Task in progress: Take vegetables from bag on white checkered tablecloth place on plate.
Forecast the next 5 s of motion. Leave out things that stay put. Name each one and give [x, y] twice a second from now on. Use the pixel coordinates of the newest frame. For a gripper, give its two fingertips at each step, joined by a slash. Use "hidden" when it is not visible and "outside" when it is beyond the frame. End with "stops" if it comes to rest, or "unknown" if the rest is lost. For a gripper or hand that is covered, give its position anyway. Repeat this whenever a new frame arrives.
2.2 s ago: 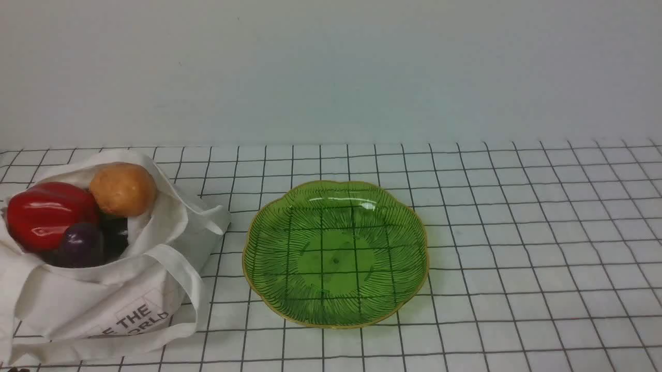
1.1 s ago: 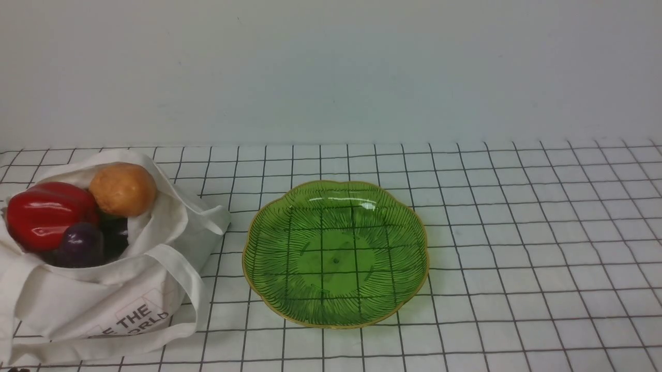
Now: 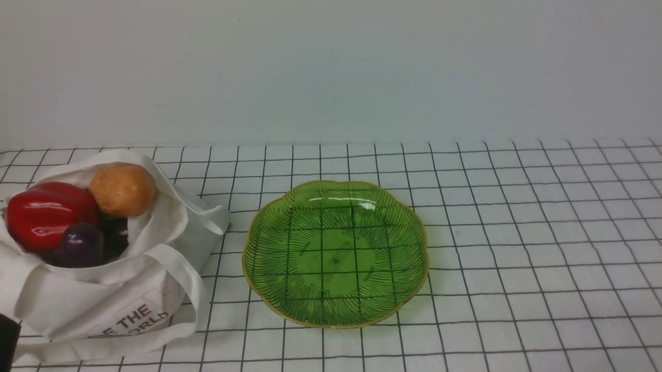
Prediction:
orange-brown potato: [123, 190] [123, 190] [123, 190] [123, 190] [123, 190] [121, 191] [121, 194] [121, 192] [104, 183] [177, 195] [306, 243]
robot's left gripper: [10, 326]/[10, 326] outside [68, 181]/[68, 181] [108, 138]/[112, 137] [97, 166]/[151, 146] [89, 186]/[148, 170] [102, 180]/[146, 176] [110, 179]/[153, 181] [89, 147]/[138, 148] [147, 162]/[194, 162] [308, 215]/[345, 230]

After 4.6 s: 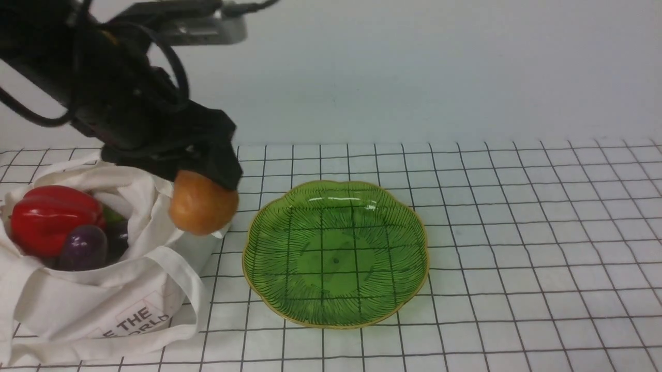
orange-brown potato: [204, 200] [331, 253] [335, 272] stops
robot's left gripper: [186, 173]/[231, 178] [323, 228]/[359, 243] [328, 236]/[372, 256] [277, 155]/[290, 161] outside outside [59, 324]/[59, 324] [37, 313]/[37, 313] outside outside outside

